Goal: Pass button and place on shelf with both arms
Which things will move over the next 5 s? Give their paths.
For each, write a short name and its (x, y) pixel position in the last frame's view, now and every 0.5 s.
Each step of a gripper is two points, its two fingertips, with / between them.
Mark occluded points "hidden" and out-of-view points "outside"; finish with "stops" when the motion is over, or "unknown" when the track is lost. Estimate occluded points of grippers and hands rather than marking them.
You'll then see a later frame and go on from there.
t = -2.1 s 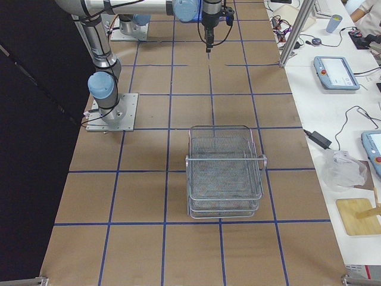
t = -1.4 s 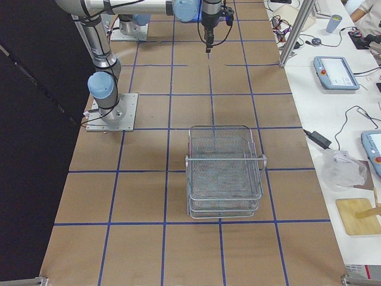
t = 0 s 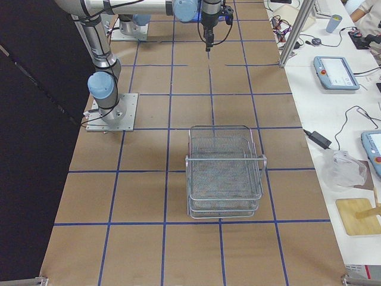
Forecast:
black two-finger gripper: (208, 51)/(208, 47) (208, 52)/(208, 48) (208, 53)/(208, 49) (208, 54)/(208, 50) (207, 54)/(207, 50) (202, 55)/(203, 51) (195, 53)/(197, 49) (190, 52)/(192, 48) (186, 53)/(187, 49) (189, 49)/(186, 44) (194, 45)/(186, 39)

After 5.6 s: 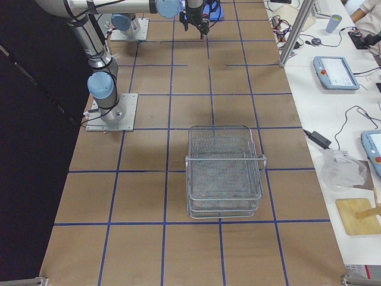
red-capped push button with blue base: hidden hidden (201, 26) (202, 26) (203, 25) (203, 24) (204, 24) (204, 23) (205, 23) (206, 23) (211, 28)
black two-finger gripper: (201, 39)/(186, 31) (202, 32)/(185, 27) (203, 25)/(184, 23) (205, 23)/(185, 23) (208, 24)/(190, 24) (211, 25)/(195, 24) (210, 24)/(197, 24) (209, 24)/(199, 24) (208, 23)/(201, 23) (210, 23)/(203, 23) (214, 28)/(207, 28)

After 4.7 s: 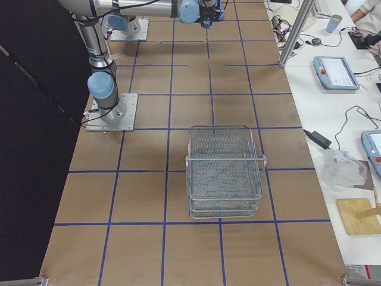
red-capped push button with blue base: (207, 23) (213, 36) (221, 59) (221, 92) (217, 121) (216, 131) (215, 141) stops
black two-finger gripper: (210, 23)/(203, 23) (217, 36)/(210, 36) (225, 59)/(217, 59) (226, 92)/(217, 92) (224, 120)/(212, 120) (226, 129)/(209, 128) (228, 137)/(206, 136) (223, 101)/(202, 98) (216, 63)/(199, 57) (211, 46)/(201, 40) (208, 53)/(208, 48)

